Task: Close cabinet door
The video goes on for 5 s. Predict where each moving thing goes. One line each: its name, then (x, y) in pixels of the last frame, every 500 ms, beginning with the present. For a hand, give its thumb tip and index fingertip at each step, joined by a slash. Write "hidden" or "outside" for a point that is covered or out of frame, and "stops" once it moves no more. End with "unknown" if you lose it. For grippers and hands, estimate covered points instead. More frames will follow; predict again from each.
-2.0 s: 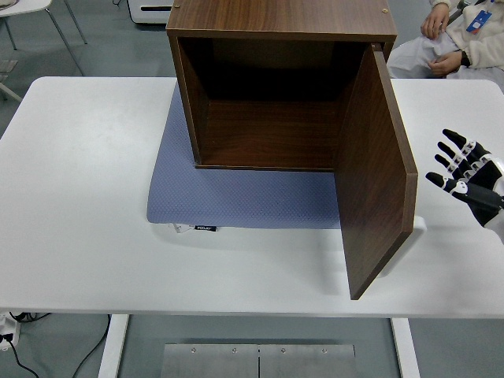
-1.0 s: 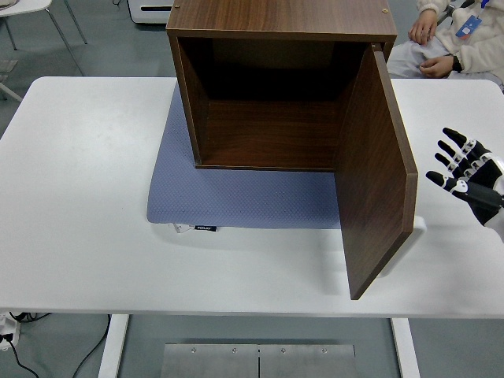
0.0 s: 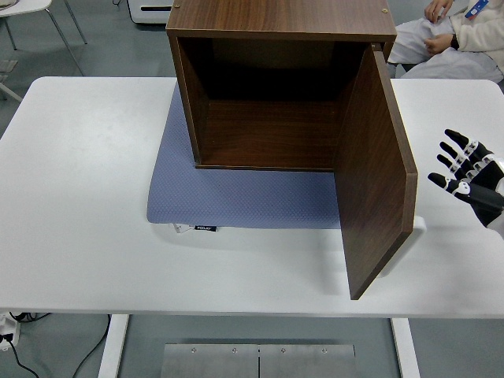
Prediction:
wooden cabinet door with white handle: (373, 172) (373, 172) (373, 172) (373, 172) (373, 172) (368, 173) (362, 173) (344, 171) (324, 163) (307, 152) (296, 143)
black and white robot hand: (428, 176)/(446, 131) (426, 177)/(441, 132) (407, 190)/(420, 139) (388, 210)/(391, 154) (400, 245)/(393, 185) (390, 273)/(384, 205) (370, 280)/(367, 202) (346, 281)/(340, 196) (321, 274)/(315, 187) (297, 257)/(299, 171) (275, 244)/(281, 162)
human hand on the left: (443, 16)/(435, 22) (447, 11)/(439, 16) (443, 16)/(436, 21) (439, 24)/(431, 29) (439, 24)/(431, 29) (437, 25)/(429, 30) (439, 23)/(430, 26) (440, 23)/(429, 26) (441, 24)/(430, 29) (443, 27)/(433, 33) (448, 36)/(439, 41)
human hand with wristwatch on the right: (430, 39)/(424, 42) (427, 32)/(421, 36) (426, 40)/(421, 45) (424, 49)/(419, 55) (429, 34)/(422, 39) outside outside outside outside (445, 29)/(440, 33) (443, 50)/(439, 54)

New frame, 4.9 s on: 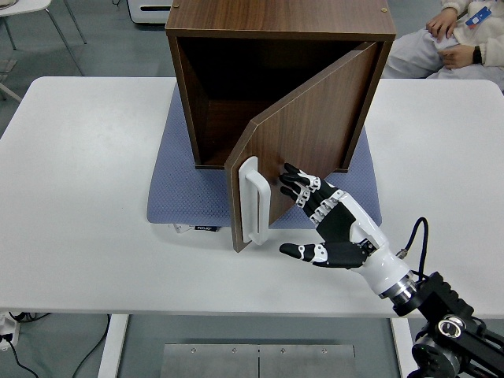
wooden cabinet door with white handle: (298, 146) (290, 137) (284, 129) (283, 125) (280, 116) (279, 114) (278, 110) (278, 105) (279, 103) stops
black and white robot hand: (280, 248)/(284, 165) (263, 232)/(273, 155) (249, 219)/(262, 146) (244, 212)/(256, 142) (244, 185)/(261, 119) (218, 181)/(232, 108) (219, 168)/(231, 100) (228, 150)/(239, 92) (243, 130)/(256, 79) (254, 126)/(266, 74) (271, 142)/(282, 78)
human hand on the left: (448, 36)/(439, 41) outside outside (467, 8)/(460, 16) (465, 8)/(458, 15) (450, 13)/(439, 17) outside outside outside outside outside
human hand with wristwatch on the right: (443, 50)/(439, 54) outside outside outside (468, 4)/(464, 8) (428, 72)/(423, 78) outside outside outside (111, 43)/(111, 51) (87, 15)/(89, 23)

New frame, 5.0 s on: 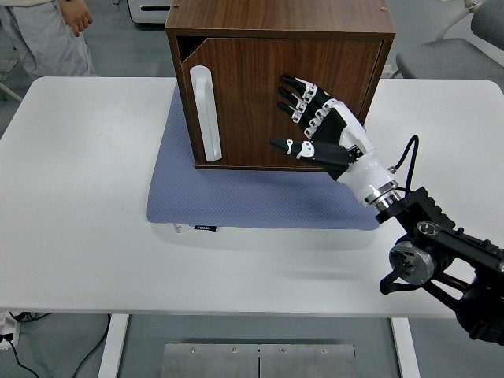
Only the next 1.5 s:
black and white robot hand: (269, 140)/(280, 77) (300, 173)/(308, 103) (334, 191)/(341, 122) (371, 184)/(380, 120)
human hand with wristwatch on the right: (88, 15)/(91, 23) (57, 16)/(59, 25) outside outside

